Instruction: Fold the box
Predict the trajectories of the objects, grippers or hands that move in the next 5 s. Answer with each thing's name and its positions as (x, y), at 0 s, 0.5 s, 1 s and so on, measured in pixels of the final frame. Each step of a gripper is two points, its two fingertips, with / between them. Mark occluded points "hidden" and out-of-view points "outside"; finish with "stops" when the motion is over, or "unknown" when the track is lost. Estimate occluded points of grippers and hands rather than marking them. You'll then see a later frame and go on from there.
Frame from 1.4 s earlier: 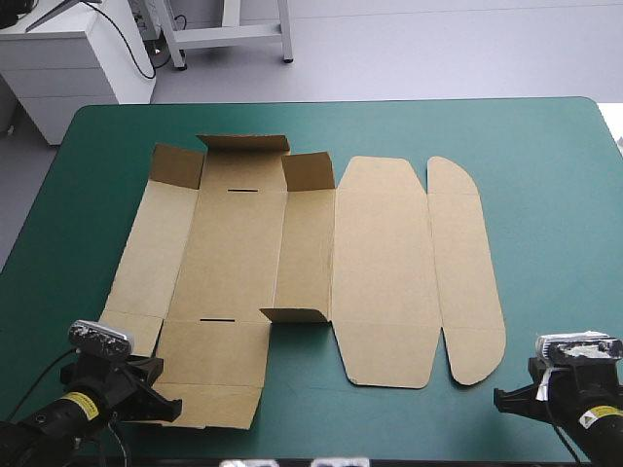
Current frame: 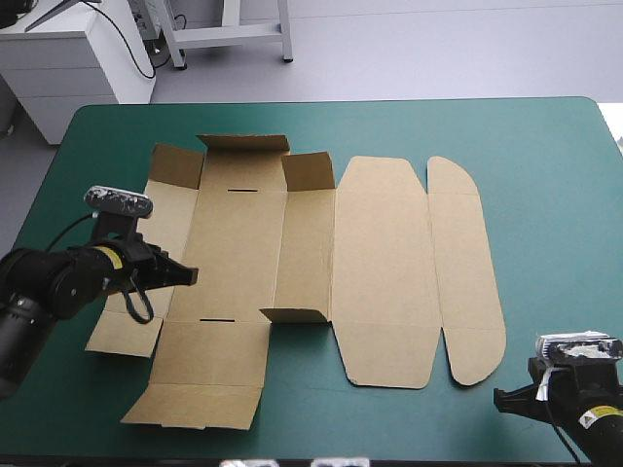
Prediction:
brown cardboard box: (296, 274) (296, 274) (296, 274) (296, 274) (299, 274) (302, 274) (309, 274) (319, 267) (329, 261) (348, 284) (366, 306)
left gripper: (160, 252)/(165, 254) (143, 253)/(138, 261) (127, 255)/(110, 268) (111, 256)/(83, 274) (137, 259)/(109, 276) (162, 262)/(136, 278) (173, 264)/(159, 274) (181, 245)/(176, 248) (202, 208)/(198, 211) (257, 174)/(255, 184) (312, 140)/(312, 156)

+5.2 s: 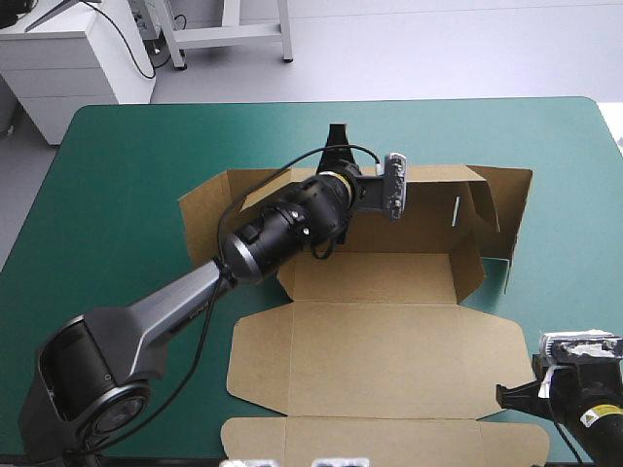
brown cardboard box: (375, 316) (384, 317) (389, 317) (387, 316) (387, 316) (385, 316) stops
left gripper: (338, 125)/(339, 143) (356, 151)/(356, 169) (368, 169)/(367, 185) stops
right gripper: (533, 358)/(539, 356) (539, 328)/(546, 327) (546, 272)/(553, 270) (550, 191)/(557, 190) (537, 185)/(544, 185) (526, 209)/(533, 209) (509, 249)/(518, 249) (499, 255)/(514, 256) (489, 258)/(511, 258) (479, 260)/(508, 260) (479, 247)/(502, 247)

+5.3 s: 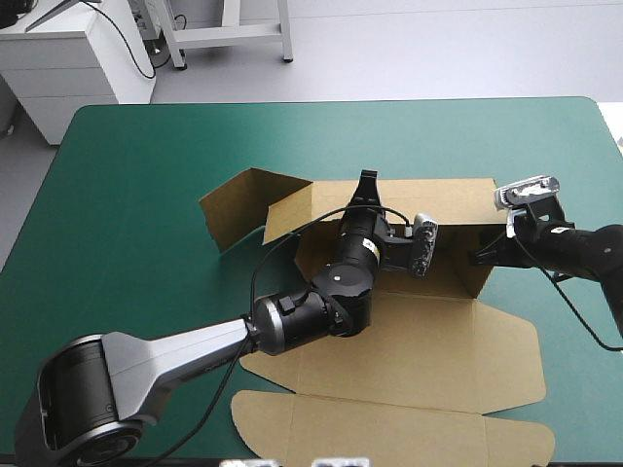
brown cardboard box: (381, 317) (381, 317) (382, 316) (391, 313) (391, 313) (378, 308) (366, 301) (359, 298) (357, 306) (354, 315) (353, 313)
left gripper: (370, 171)/(369, 187) (373, 179)/(372, 204) (403, 201)/(399, 235) (395, 197)/(419, 212) (301, 131)/(353, 150) (143, 115)/(188, 124) (41, 125)/(71, 127) (43, 164)/(55, 166) (48, 176)/(58, 178) (54, 188)/(61, 191) (58, 193)/(65, 196)
right gripper: (481, 238)/(499, 239) (482, 238)/(497, 239) (485, 236)/(497, 237) (486, 231)/(498, 232) (485, 230)/(497, 231) (472, 213)/(484, 213) (463, 199)/(474, 199) (458, 199)/(470, 199) (448, 210)/(460, 211) (438, 221)/(450, 222) (429, 221)/(444, 221)

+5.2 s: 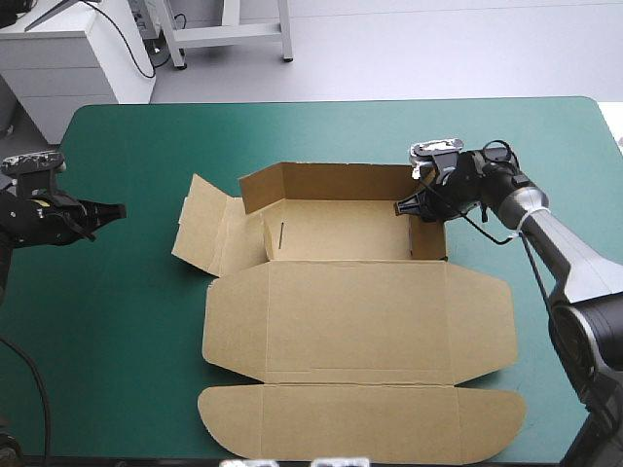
brown cardboard box: (352, 312) (352, 312) (352, 312) (352, 312) (364, 319) (369, 303) (377, 266) (374, 252) (365, 260) (355, 268) (343, 276)
left gripper: (60, 195)/(67, 197) (62, 196)/(69, 199) (65, 198)/(72, 201) (64, 196)/(71, 198) (68, 196)/(75, 198) (100, 211)/(106, 214) (159, 197)/(161, 202) (186, 180)/(186, 187) (188, 186)/(188, 194) (190, 192)/(190, 200) (195, 194)/(195, 201)
right gripper: (424, 220)/(442, 220) (449, 171)/(479, 168) (435, 202)/(463, 197) (419, 229)/(438, 225) (420, 231)/(430, 228) (440, 213)/(450, 210) (472, 177)/(481, 178) (473, 162)/(482, 164) (453, 164)/(462, 166) (432, 166)/(442, 168) (409, 172)/(419, 174)

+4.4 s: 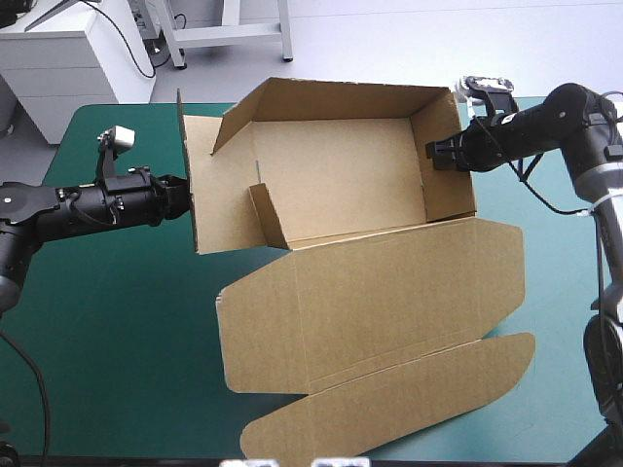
brown cardboard box: (356, 267) (344, 275) (333, 284) (324, 291) (325, 291) (319, 293) (312, 297) (315, 300) (310, 302) (318, 304) (328, 319)
left gripper: (190, 192)/(190, 199) (194, 194)/(194, 201) (199, 196)/(199, 202) (204, 199)/(204, 205) (213, 209)/(213, 215) (218, 215)/(215, 223) (217, 223)/(209, 230) (208, 233)/(198, 236) (209, 224)/(199, 226) (226, 218)/(214, 219) (242, 240)/(232, 240)
right gripper: (435, 165)/(445, 167) (412, 171)/(422, 173) (389, 177)/(399, 179) (371, 182)/(382, 183) (373, 183)/(384, 184) (369, 187)/(380, 187) (365, 192)/(375, 192) (370, 198)/(381, 197) (376, 201)/(387, 200) (393, 205)/(404, 204) (396, 228)/(406, 226)

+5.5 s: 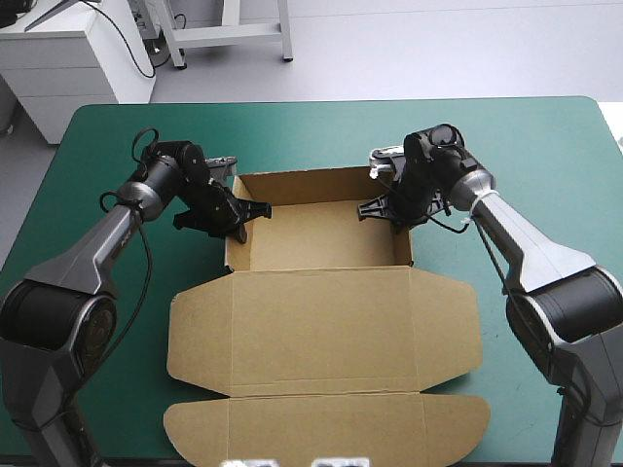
brown cardboard box: (324, 322) (320, 322) (320, 322) (324, 323) (330, 323) (336, 324) (405, 308) (473, 292) (526, 280) stops
left gripper: (244, 240)/(230, 240) (251, 210)/(215, 211) (186, 156)/(160, 157) (167, 217)/(151, 219) (159, 306)/(154, 309) (152, 394)/(157, 398) (152, 392)/(157, 395) (153, 389)/(157, 392) (153, 387)/(158, 390) (153, 383)/(159, 386) (154, 376)/(160, 378)
right gripper: (396, 233)/(408, 231) (391, 227)/(423, 221) (394, 185)/(430, 183) (395, 193)/(425, 191) (397, 214)/(416, 212) (398, 234)/(408, 232) outside outside outside outside (616, 206)/(621, 208)

